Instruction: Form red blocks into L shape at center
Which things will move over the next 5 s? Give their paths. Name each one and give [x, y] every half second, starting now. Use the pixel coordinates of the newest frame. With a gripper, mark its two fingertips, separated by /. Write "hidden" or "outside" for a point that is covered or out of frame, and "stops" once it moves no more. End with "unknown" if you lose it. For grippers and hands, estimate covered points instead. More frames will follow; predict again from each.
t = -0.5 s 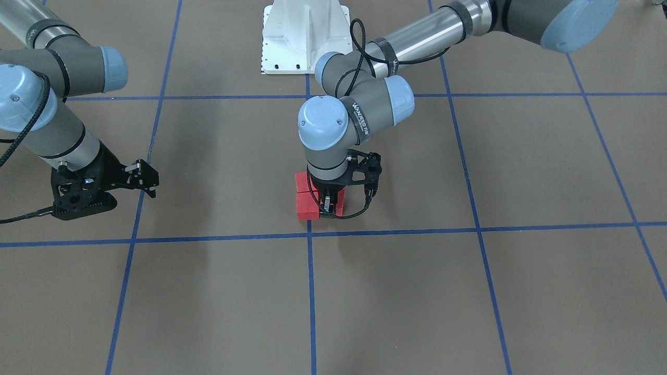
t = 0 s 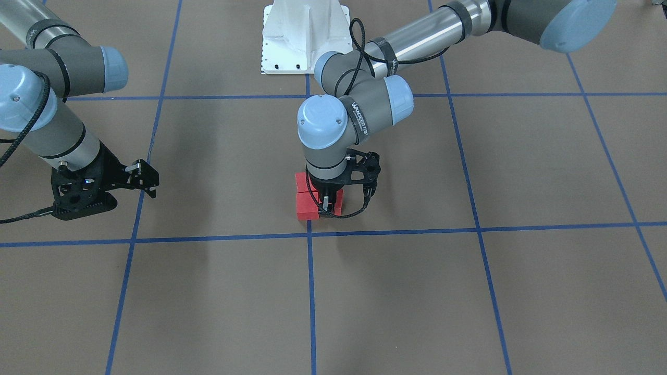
robot's left gripper: [333, 194]/[330, 213] [332, 195]/[329, 214] [333, 195]/[329, 214] [333, 194]/[329, 215] [334, 191]/[329, 217] [348, 186]/[344, 221] [386, 186]/[376, 221] [488, 169]/[460, 193] [601, 153]/[560, 162] outside outside
robot's right gripper: [153, 195]/[109, 206] [153, 196]/[109, 206] [153, 196]/[110, 206] [154, 196]/[110, 206] [154, 196]/[110, 206] [159, 195]/[115, 207] [153, 200]/[108, 211] [110, 214]/[60, 222] [32, 216]/outside outside outside

